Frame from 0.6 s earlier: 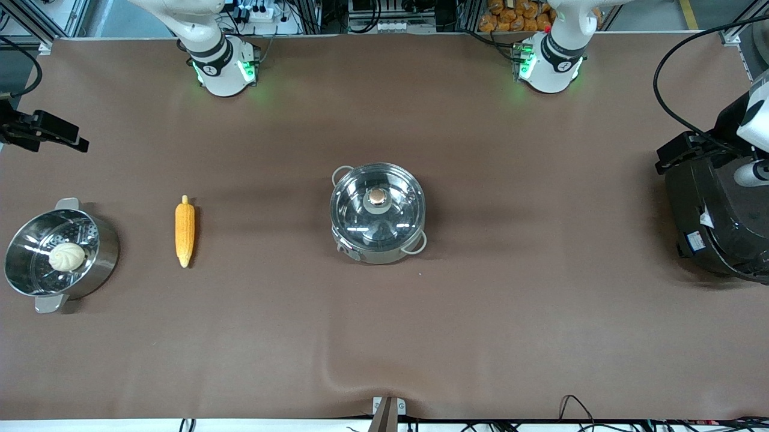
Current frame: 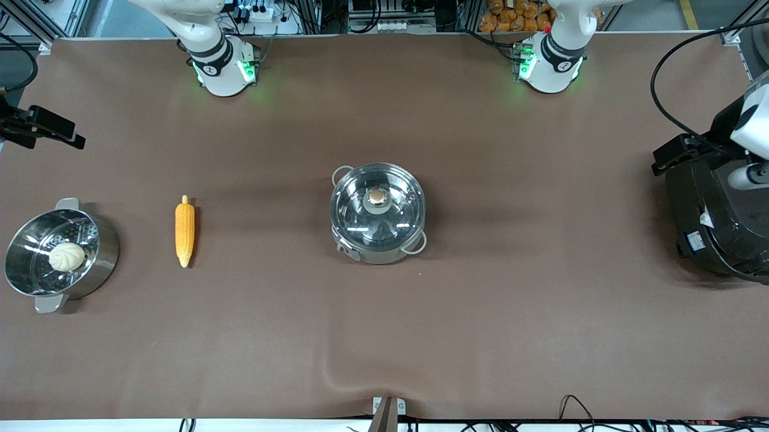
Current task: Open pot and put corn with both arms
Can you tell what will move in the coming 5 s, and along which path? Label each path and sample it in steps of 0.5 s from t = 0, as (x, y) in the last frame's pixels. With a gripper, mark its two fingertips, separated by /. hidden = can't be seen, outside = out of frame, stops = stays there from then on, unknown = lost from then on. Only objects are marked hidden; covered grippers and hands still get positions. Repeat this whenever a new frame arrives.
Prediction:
yellow corn cob: (185, 232) (185, 232) (185, 232) (185, 232) (185, 232) (185, 232) (187, 232) (176, 230) (188, 227) (206, 224) (233, 216)
glass pot lid: (377, 205) (377, 205) (377, 205) (377, 205) (377, 205) (377, 205) (377, 205) (377, 205) (378, 204) (379, 202) (429, 201)
robot's left gripper: (656, 172)/(706, 166) (570, 199)/(616, 195) (447, 217)/(487, 206) (385, 224)/(418, 206) (369, 221)/(399, 202) (365, 218)/(394, 199) (365, 217)/(391, 199) (365, 215)/(390, 199) (369, 207)/(384, 197) (369, 207)/(384, 196) (413, 191)/(433, 182)
robot's right gripper: (38, 145)/(84, 145) (39, 147)/(84, 147) (64, 180)/(105, 181) (120, 222)/(155, 219) (149, 230)/(181, 224) (163, 225)/(194, 219) (180, 229)/(199, 225) (181, 231)/(188, 229) (186, 216)/(190, 216) (226, 222)/(230, 221) (231, 216)/(236, 216)

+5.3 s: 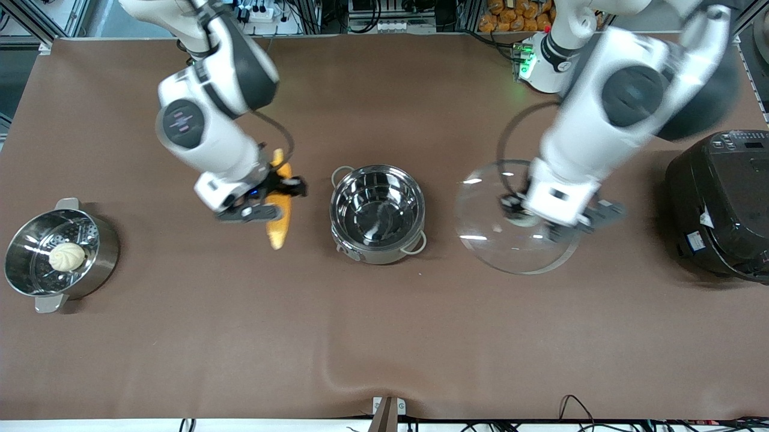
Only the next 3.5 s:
yellow corn cob: (279, 200) (355, 196) (371, 205) (379, 211) stops
glass pot lid: (518, 217) (556, 238) (554, 241) stops
robot's left gripper: (514, 216)/(535, 208) (558, 240)/(576, 233) (555, 242)/(570, 237) (547, 247)/(569, 240) (589, 240)/(627, 230) (642, 199)/(691, 189) (672, 173)/(723, 164) (672, 168)/(723, 159)
robot's right gripper: (286, 197)/(291, 197) (355, 189)/(362, 188) (367, 204)/(386, 202) (350, 200)/(385, 199) (277, 204)/(315, 211) (157, 213)/(197, 215) (84, 173)/(125, 177) (73, 163)/(116, 167)

